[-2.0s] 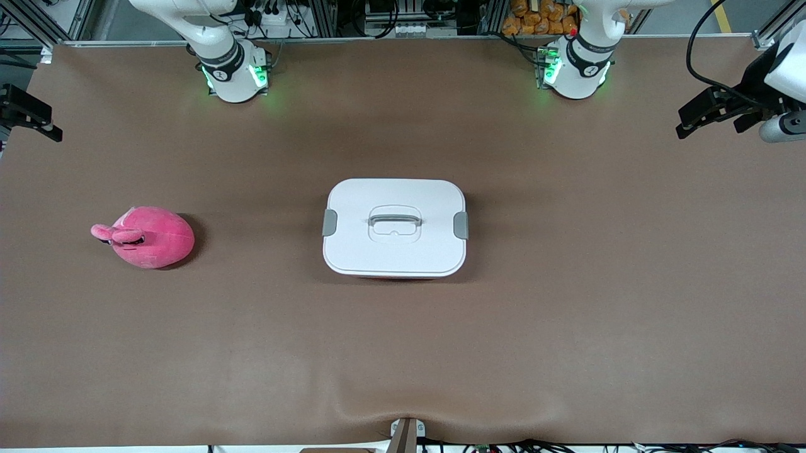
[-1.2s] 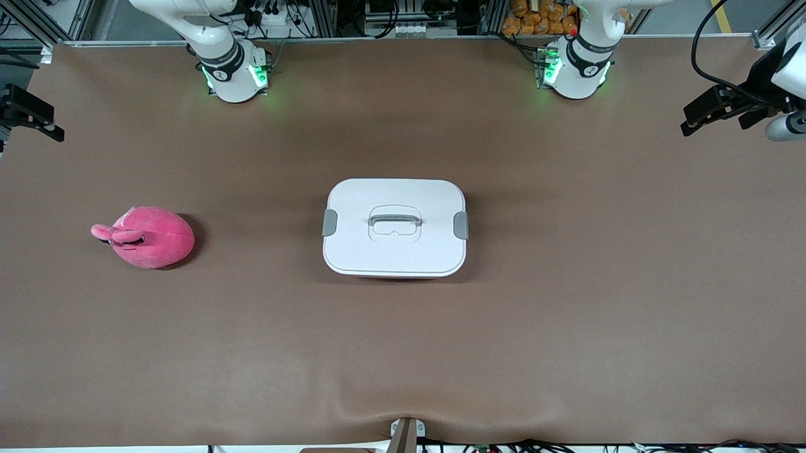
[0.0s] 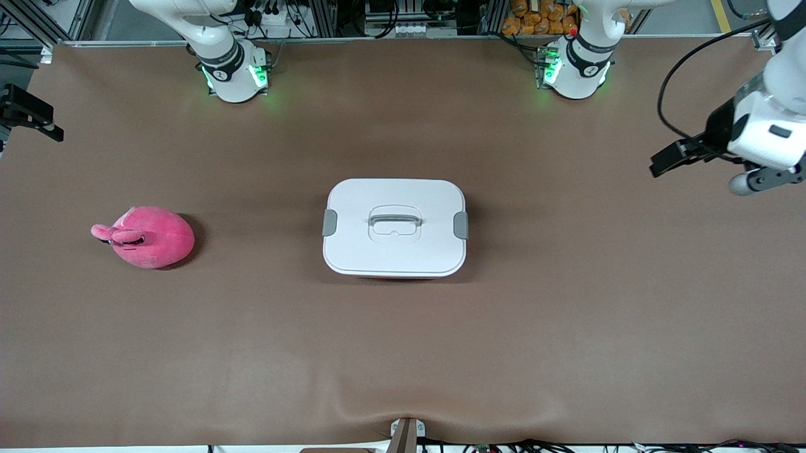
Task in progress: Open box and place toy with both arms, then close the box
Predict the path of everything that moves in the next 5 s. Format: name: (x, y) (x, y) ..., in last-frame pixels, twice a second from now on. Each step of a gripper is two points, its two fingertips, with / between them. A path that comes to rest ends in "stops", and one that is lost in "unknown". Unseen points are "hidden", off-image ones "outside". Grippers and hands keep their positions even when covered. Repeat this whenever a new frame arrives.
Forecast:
robot's left gripper: (660, 176)/(708, 161) (620, 192)/(664, 173) (580, 202)/(619, 179) (542, 205)/(578, 180) (510, 214)/(543, 186) (489, 220)/(519, 190) (473, 226)/(498, 193) (453, 232)/(468, 195) (427, 236)/(431, 200) (411, 233)/(410, 200) (396, 226)/(393, 196)

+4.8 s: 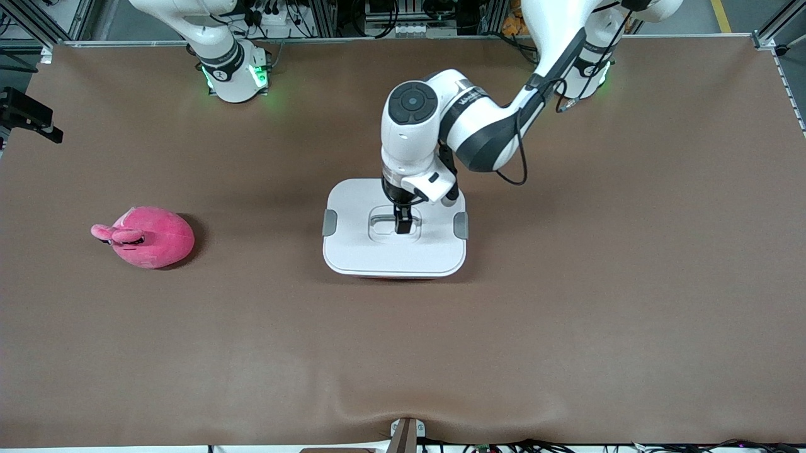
robot's left gripper: (401, 225)/(398, 194) (394, 229)/(391, 199) (389, 225)/(387, 197) (390, 225)/(389, 202) (390, 222)/(389, 206) (390, 220)/(389, 209) (390, 216)/(389, 213) stops
robot's right gripper: (3, 144)/(60, 138) (3, 144)/(59, 138) (3, 144)/(59, 138) (3, 145)/(59, 139) (11, 151)/(65, 145) (24, 162)/(76, 156) (31, 167)/(82, 161) (48, 184)/(95, 176) (55, 194)/(100, 180) (56, 203)/(95, 181) (59, 224)/(92, 192)

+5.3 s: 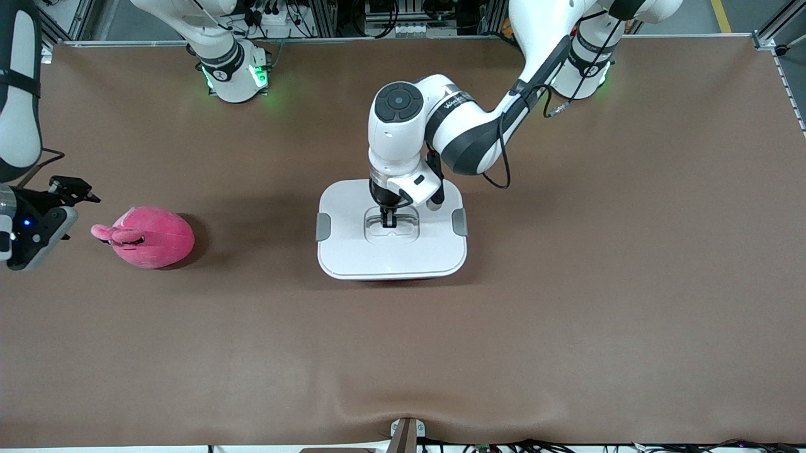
white lid with grey handle: (392, 229) (393, 230) (395, 232) (395, 232) (395, 232) (395, 232) (405, 234) (431, 238) (481, 235) (545, 249) (606, 259)
robot's left gripper: (386, 218)/(386, 215) (388, 219)/(388, 217) (389, 220)/(389, 217) (390, 221)/(390, 218) (390, 221)/(390, 218) (390, 221)/(390, 219) (393, 219)/(394, 216) (428, 223)/(429, 221) (474, 220)/(476, 217) (547, 233)/(549, 230) (604, 248)/(605, 245)
robot's right gripper: (65, 234)/(94, 199) (83, 253)/(102, 215) (94, 261)/(108, 222) (105, 264)/(116, 226) (118, 263)/(127, 227) (123, 259)/(130, 223) (128, 254)/(133, 225) (139, 243)/(140, 232) (139, 240)/(139, 236) (136, 238)/(137, 234) (131, 231)/(132, 227)

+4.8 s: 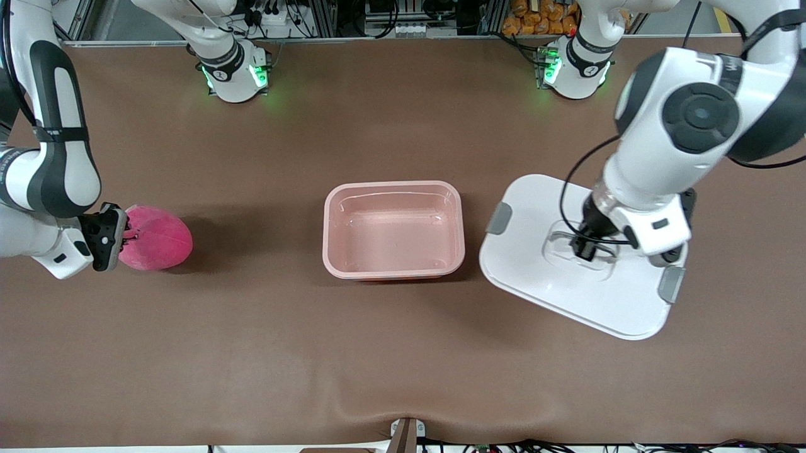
white lid with grey handle: (583, 257) (637, 261) (675, 257) (705, 253) (706, 258) (706, 262) (704, 266) (681, 268) (658, 270) (648, 268) (642, 267)
pink plush toy: (149, 237) (152, 227) (161, 224) (185, 212) (211, 204) (238, 197) (264, 191) (289, 199) (314, 206) (338, 216) (355, 222)
robot's left gripper: (580, 243)/(581, 240) (637, 250)/(638, 247) (675, 249)/(676, 245) (713, 245)/(714, 242) (734, 243)/(735, 240) (728, 252)/(728, 249) (708, 258)/(708, 255) (681, 262)/(681, 259) (660, 262)/(660, 259) (649, 260)/(649, 257) (644, 259)/(644, 256)
robot's right gripper: (132, 235)/(133, 231) (136, 227)/(138, 223) (146, 222)/(148, 218) (168, 211)/(171, 207) (196, 202)/(200, 199) (228, 192)/(233, 191) (246, 188)/(251, 187) (268, 192)/(273, 192) (298, 203)/(303, 203) (329, 218)/(334, 218) (344, 220)/(348, 220)

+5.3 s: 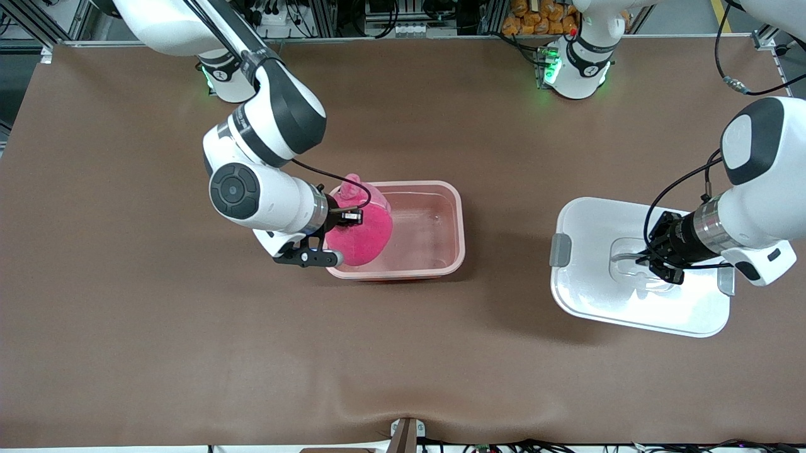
white lid with grey handle: (642, 267) (641, 267) (641, 267) (641, 266) (637, 264) (632, 261) (631, 258) (632, 256) stops
pink plush toy: (358, 223) (363, 228) (369, 232) (365, 234) (371, 235) (380, 235) (390, 235) (397, 235) stops
robot's left gripper: (644, 259)/(644, 256) (643, 259)/(643, 255) (643, 259)/(643, 255) (642, 258)/(642, 254) (638, 256)/(638, 253) (634, 255)/(634, 252) (633, 251)/(634, 248) (633, 251)/(634, 248) (634, 248)/(634, 245) stops
robot's right gripper: (347, 221)/(352, 221) (355, 229)/(359, 229) (362, 233)/(366, 233) (357, 236)/(362, 236) (368, 238)/(372, 238) (385, 239)/(389, 240) (400, 240)/(404, 240) (419, 240)/(423, 241) (416, 240)/(434, 243) (407, 239)/(440, 245) (410, 239)/(443, 247)

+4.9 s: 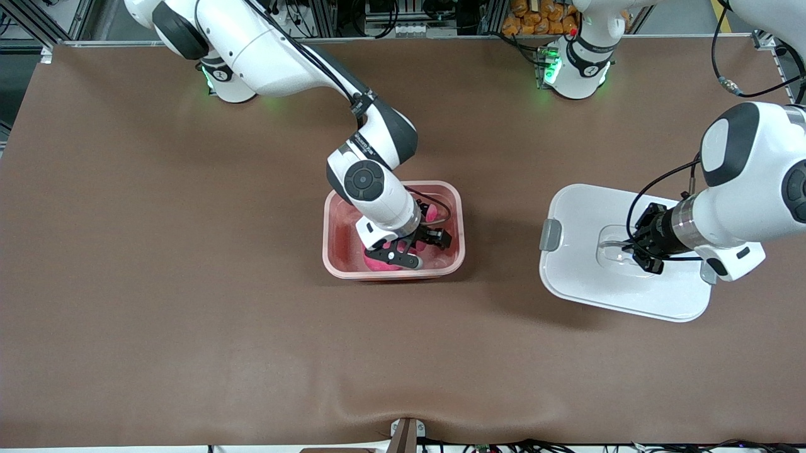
white lid with grey handle: (627, 253) (625, 252) (618, 251) (598, 247) (578, 243) (556, 238) (529, 236) (487, 232) (449, 230) (423, 236) (411, 238)
robot's left gripper: (630, 246)/(630, 243) (627, 246)/(628, 243) (622, 245)/(622, 242) (599, 240)/(599, 237) (583, 237)/(583, 234) (558, 232)/(558, 229) (528, 227)/(529, 223) (484, 223)/(484, 220) (444, 221)/(444, 218) (417, 227)/(417, 224) (399, 223)/(399, 220)
robot's right gripper: (409, 239)/(442, 247) (414, 240)/(446, 251) (420, 238)/(451, 252) (412, 238)/(443, 253) (383, 244)/(415, 262) (349, 243)/(381, 265) (302, 244)/(336, 265) (257, 246)/(291, 267) (199, 239)/(236, 256) (156, 231)/(195, 246) (103, 220)/(151, 222)

